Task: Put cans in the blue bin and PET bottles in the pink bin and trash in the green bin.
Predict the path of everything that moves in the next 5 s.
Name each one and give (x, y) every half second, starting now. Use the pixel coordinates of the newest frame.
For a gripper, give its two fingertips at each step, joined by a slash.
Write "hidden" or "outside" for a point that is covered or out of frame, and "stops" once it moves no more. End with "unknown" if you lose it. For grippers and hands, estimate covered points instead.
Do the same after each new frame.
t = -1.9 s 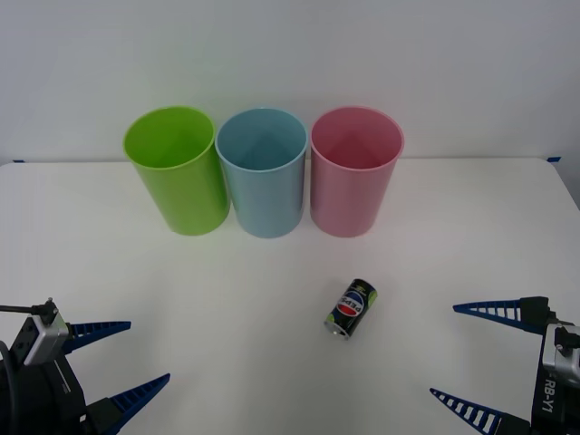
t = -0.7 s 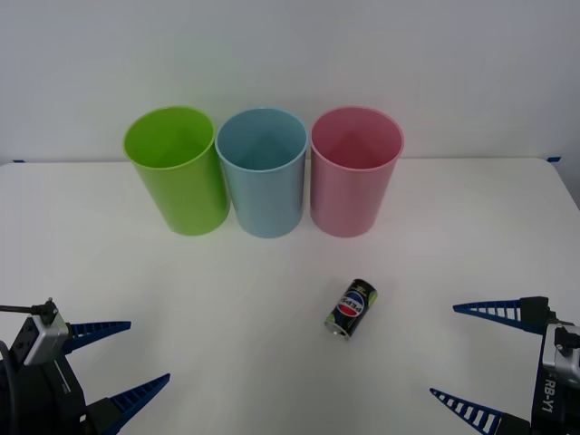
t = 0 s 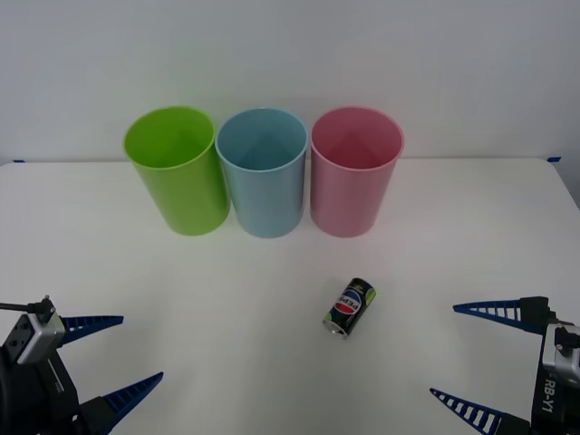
robot's left gripper: (159, 376)/(124, 325) (180, 378)/(142, 324) (216, 377)/(179, 321) (230, 385)/(199, 324) (238, 369)/(212, 321) (252, 385)/(219, 338) (294, 374)/(259, 333) (354, 339)/(306, 301) (357, 327)/(310, 290) (348, 336)/(303, 297) (356, 334)/(310, 297)

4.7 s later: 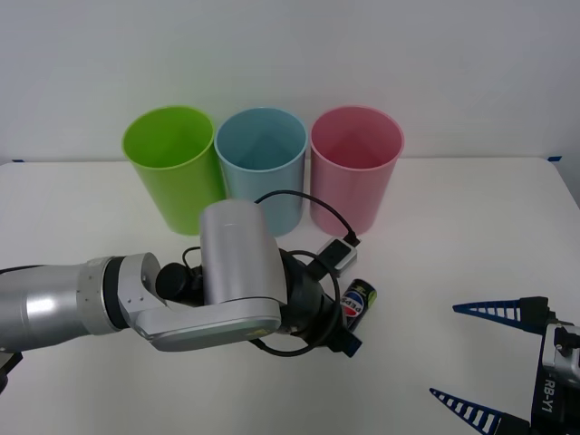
black Pepsi can: (350, 308) (350, 308) (350, 308) (350, 308) (350, 308) (350, 308) (351, 307) (353, 304) (355, 302) (340, 300) (306, 298)
robot's left gripper: (350, 338)/(305, 298) (362, 335)/(315, 299) (373, 337)/(327, 302) (370, 331)/(324, 297) (376, 329)/(328, 300) (378, 324)/(330, 296) (376, 322)/(332, 297) (365, 313)/(344, 300) (359, 305)/(355, 302) (348, 301)/(344, 298) (309, 300)/(306, 297)

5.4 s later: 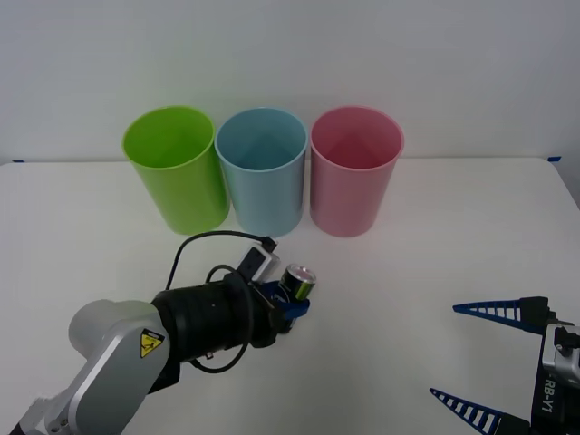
black Pepsi can: (290, 296) (260, 270) (248, 202) (224, 134) (225, 100) (234, 79) (231, 82) (239, 102) (243, 106) (246, 109) hidden
robot's left gripper: (303, 297)/(299, 294) (273, 278)/(270, 274) (265, 210)/(262, 206) (238, 125)/(234, 123) (235, 92)/(231, 91) (249, 69)/(244, 68) (243, 80)/(238, 79) (254, 97)/(249, 96) (254, 99)/(250, 98) (272, 99)/(238, 88) (277, 93)/(231, 77)

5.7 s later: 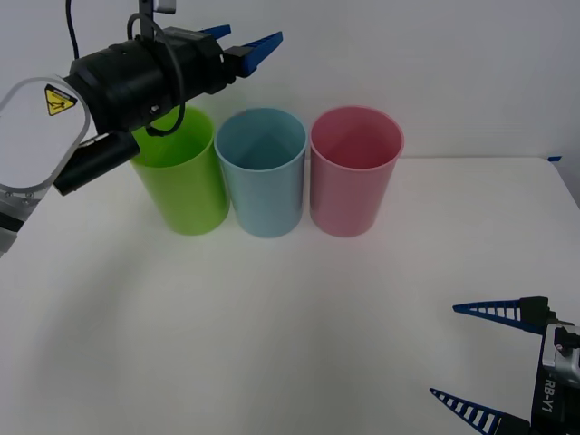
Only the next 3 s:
robot's left gripper: (282, 45)/(235, 36) (234, 35)/(190, 25) (174, 95)/(135, 74) (154, 200)/(117, 170) (154, 273)/(112, 240) (157, 324)/(109, 293) (160, 351)/(111, 323)

